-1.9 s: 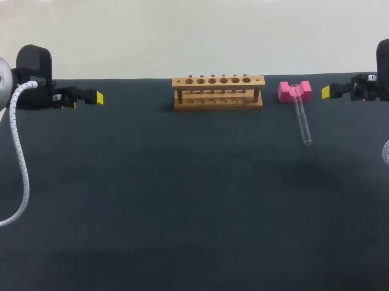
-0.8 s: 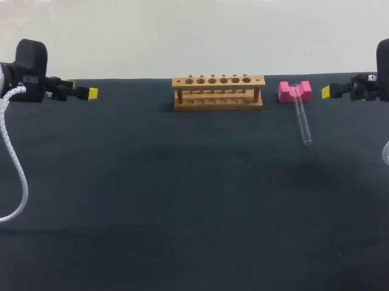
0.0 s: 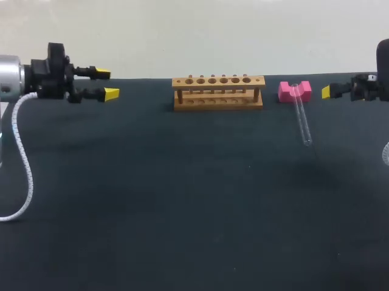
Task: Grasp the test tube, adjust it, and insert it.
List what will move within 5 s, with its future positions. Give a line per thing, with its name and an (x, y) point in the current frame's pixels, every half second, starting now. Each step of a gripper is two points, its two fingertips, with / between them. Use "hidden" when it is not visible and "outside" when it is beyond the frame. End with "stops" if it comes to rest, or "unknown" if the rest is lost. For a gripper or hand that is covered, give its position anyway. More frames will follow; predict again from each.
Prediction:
robot's left gripper: (110, 77)/(117, 94) (132, 76)/(136, 94) (137, 75)/(141, 93) stops
robot's right gripper: (324, 96)/(351, 98) (324, 96)/(351, 98) (324, 96)/(351, 98) (328, 89)/(355, 95) (307, 90)/(337, 95) (302, 91)/(335, 95) (295, 94)/(328, 99) (285, 98)/(318, 101) (290, 104)/(321, 107) (291, 106)/(323, 109) (295, 109)/(327, 113)

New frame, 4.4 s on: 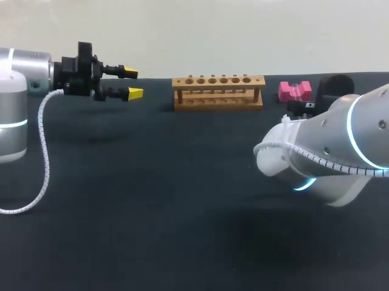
clear glass test tube: (301, 115) (301, 115) (301, 115) (301, 115) (301, 115) (301, 115) (301, 115) (302, 114) (303, 112) (303, 105) hidden
robot's right gripper: (291, 105)/(323, 108) (294, 108)/(326, 111) (290, 114)/(322, 115) (286, 111)/(318, 112) (285, 111)/(316, 112) (289, 114)/(314, 115) (293, 116)/(311, 117) (296, 117)/(308, 118) (299, 115)/(306, 115) (297, 107)/(304, 108) (279, 99)/(288, 99)

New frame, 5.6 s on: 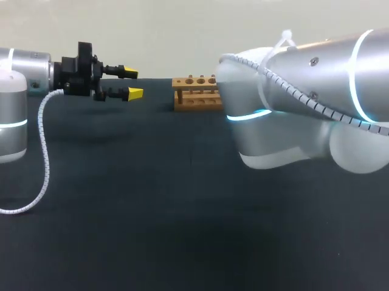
robot's right gripper: (276, 99)/(284, 99) (273, 97)/(281, 97) (247, 93)/(255, 93) (231, 92)/(239, 91) (228, 91)/(236, 91) (227, 96)/(235, 96) (226, 100)/(234, 99) (226, 102)/(234, 101) (227, 103)/(235, 102) (228, 107)/(236, 107) (229, 110)/(236, 109)

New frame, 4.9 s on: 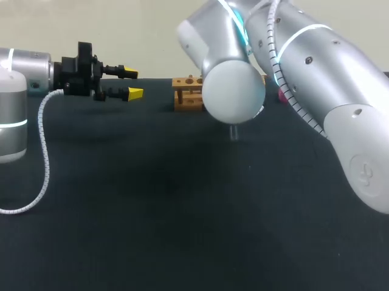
clear glass test tube: (232, 109) (231, 109) (234, 109) (236, 105) (243, 103) (251, 102) hidden hidden hidden (268, 60) (267, 54)
robot's right gripper: (228, 110)/(236, 109) (228, 110)/(235, 109) (230, 110)/(238, 109) (232, 106)/(240, 105) (235, 98)/(243, 98) (246, 99)/(255, 98) (254, 99)/(262, 99) (256, 92)/(265, 92) (260, 82)/(269, 83) (262, 81)/(270, 81) (262, 77)/(271, 77)

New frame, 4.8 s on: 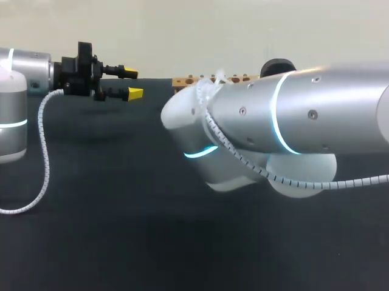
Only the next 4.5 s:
clear glass test tube: (269, 56) (264, 52) (261, 44) (258, 37) (254, 33) (249, 34) (244, 35) (243, 37) (242, 43) (240, 49)
robot's right gripper: (262, 81)/(271, 81) (260, 68)/(268, 68) (254, 54)/(262, 55) (253, 47)/(261, 47) (246, 44)/(255, 44) (238, 42)/(246, 42) (235, 46)/(242, 46) (237, 48)/(244, 48) (236, 53)/(243, 54) (234, 59)/(241, 59)

